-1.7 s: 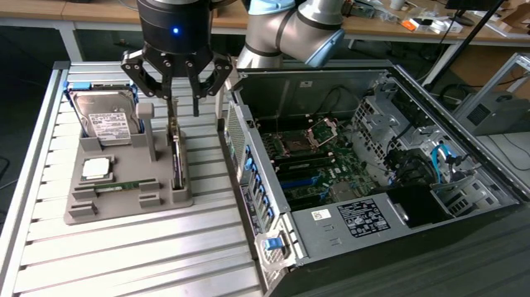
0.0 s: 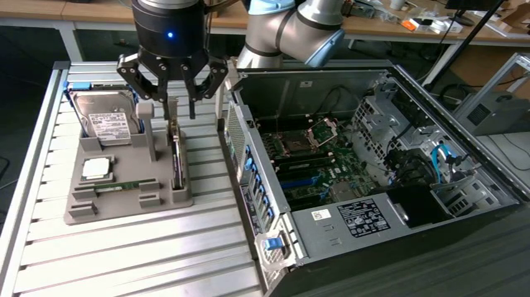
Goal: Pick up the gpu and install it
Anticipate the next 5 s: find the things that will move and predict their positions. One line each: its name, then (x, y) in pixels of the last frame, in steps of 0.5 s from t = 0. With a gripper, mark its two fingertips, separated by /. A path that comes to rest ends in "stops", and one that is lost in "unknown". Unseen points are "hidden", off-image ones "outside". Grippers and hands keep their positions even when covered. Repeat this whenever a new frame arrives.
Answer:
gripper: (191, 113)/(169, 114) (190, 114)/(168, 115) (189, 115)/(167, 116) (188, 116)/(166, 117) (186, 117)/(164, 118) (185, 118)/(163, 119) (184, 119)/(162, 120) (182, 120)/(160, 121) stops

